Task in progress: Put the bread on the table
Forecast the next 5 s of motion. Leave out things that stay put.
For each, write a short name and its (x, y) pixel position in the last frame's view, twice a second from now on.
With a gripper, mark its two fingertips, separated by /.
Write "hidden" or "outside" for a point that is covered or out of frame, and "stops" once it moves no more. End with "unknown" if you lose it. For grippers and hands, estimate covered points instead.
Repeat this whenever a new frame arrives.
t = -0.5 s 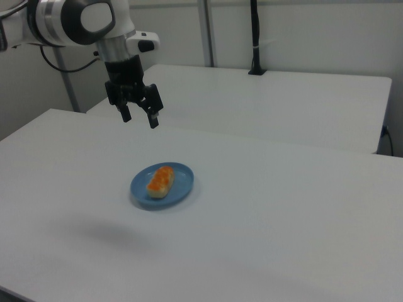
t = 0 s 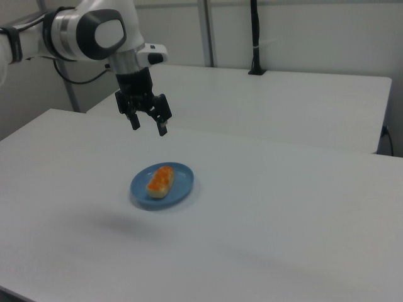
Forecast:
orange-topped bread loaf: (161, 182) (161, 182) (161, 182) (160, 182) (161, 181) (162, 179) (176, 184) (201, 193) (226, 202) (237, 206) (237, 206)
gripper: (163, 134)/(138, 129) (167, 141)/(141, 137) (176, 170)/(151, 166) (169, 182)/(147, 176) (170, 182)/(150, 179) (166, 185)/(156, 183) (181, 173)/(172, 172) (233, 194)/(222, 193) (248, 202)/(224, 200) (223, 165)/(196, 162) (148, 126)/(125, 123)

